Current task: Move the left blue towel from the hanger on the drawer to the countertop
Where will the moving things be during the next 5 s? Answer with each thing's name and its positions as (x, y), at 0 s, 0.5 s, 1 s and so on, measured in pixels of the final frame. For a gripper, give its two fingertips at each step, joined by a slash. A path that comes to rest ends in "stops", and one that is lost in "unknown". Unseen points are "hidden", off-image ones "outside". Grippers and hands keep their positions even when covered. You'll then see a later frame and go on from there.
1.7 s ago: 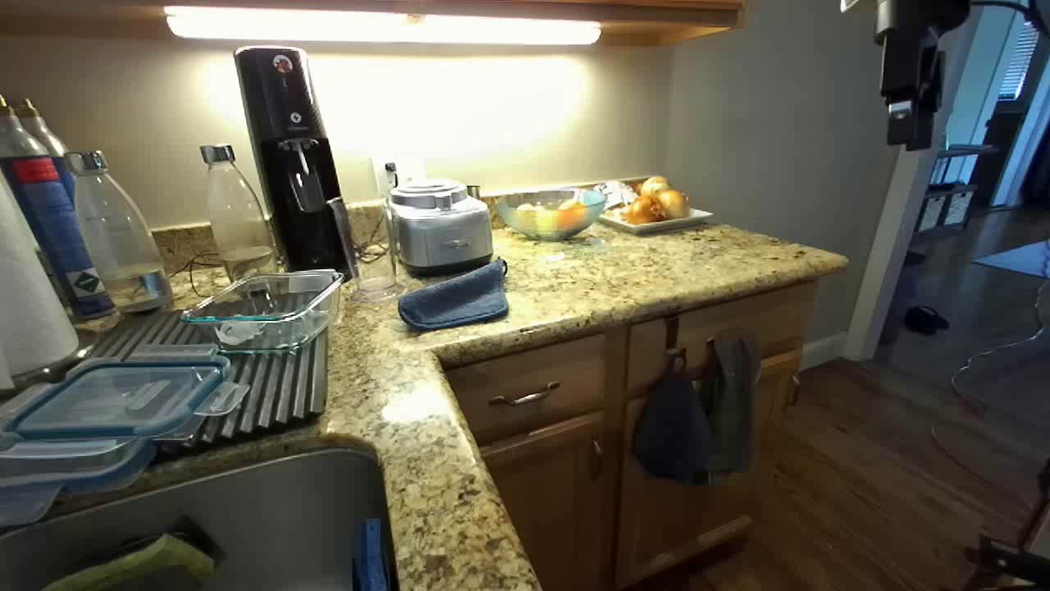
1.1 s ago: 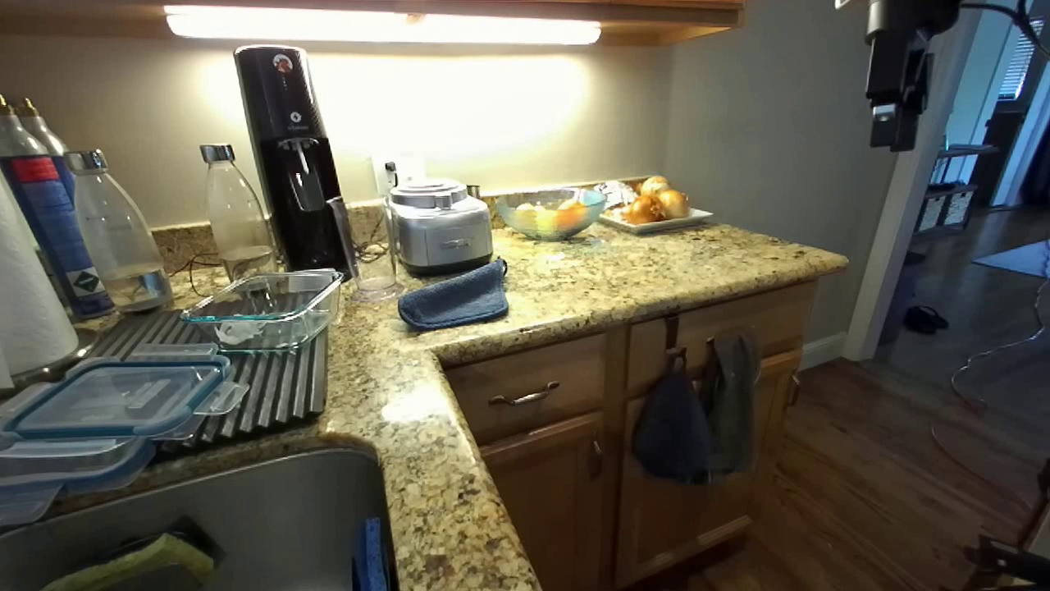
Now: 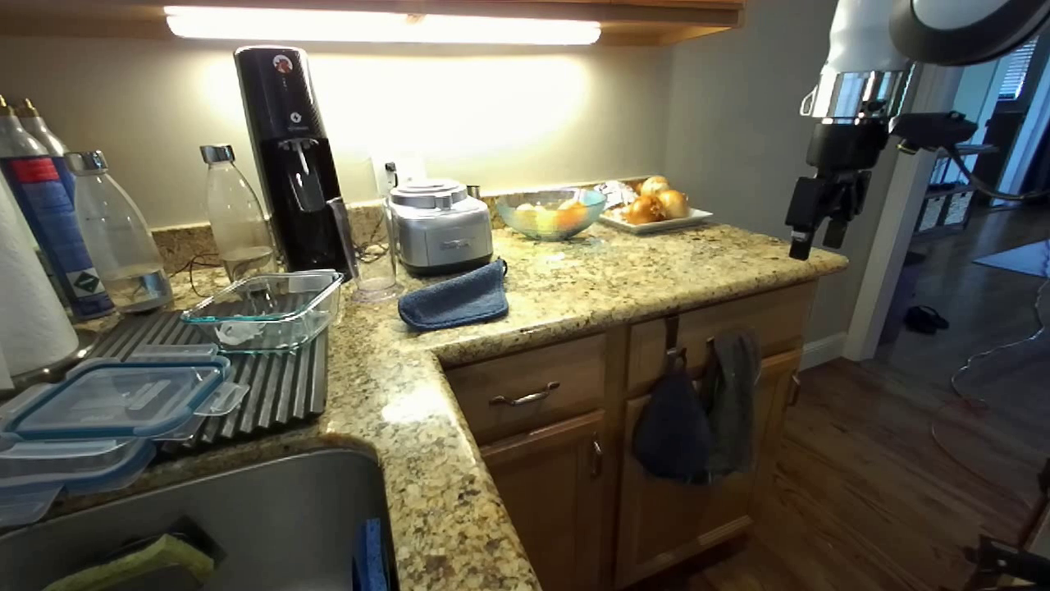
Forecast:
gripper: (830, 246)/(799, 257) (829, 247)/(799, 258) (805, 284)/(774, 296) (780, 321)/(750, 334) (778, 320)/(748, 333) (760, 340)/(737, 360) (738, 347)/(719, 371) (723, 365)/(708, 389) (711, 377)/(699, 403) (706, 377)/(695, 402) (699, 380)/(687, 404)

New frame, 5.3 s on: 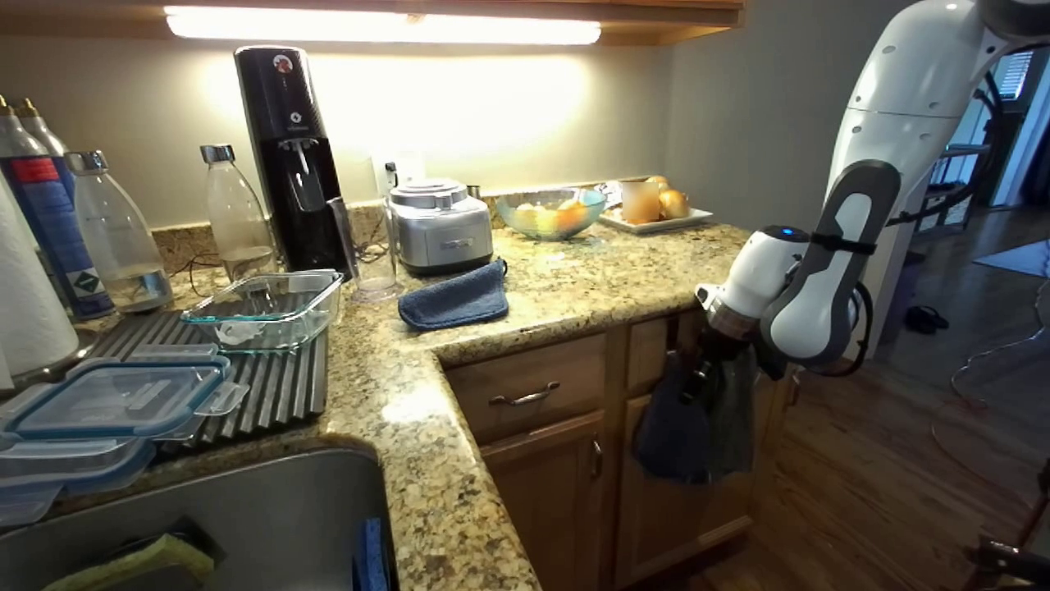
dark blue towel with loop: (674, 427) (675, 417) (676, 408) (678, 399) (686, 389) (695, 381) (712, 379) (728, 376) (719, 345) (700, 310) (678, 284)
gripper: (694, 385)/(685, 403) (687, 397)/(684, 402) (678, 385)/(676, 387) (683, 368)/(682, 371) (696, 360)/(694, 363) (705, 344)/(703, 347) (725, 358)/(724, 361) (735, 335)/(733, 339) (721, 304)/(720, 308) (698, 265)/(696, 268) (676, 231)/(674, 234)

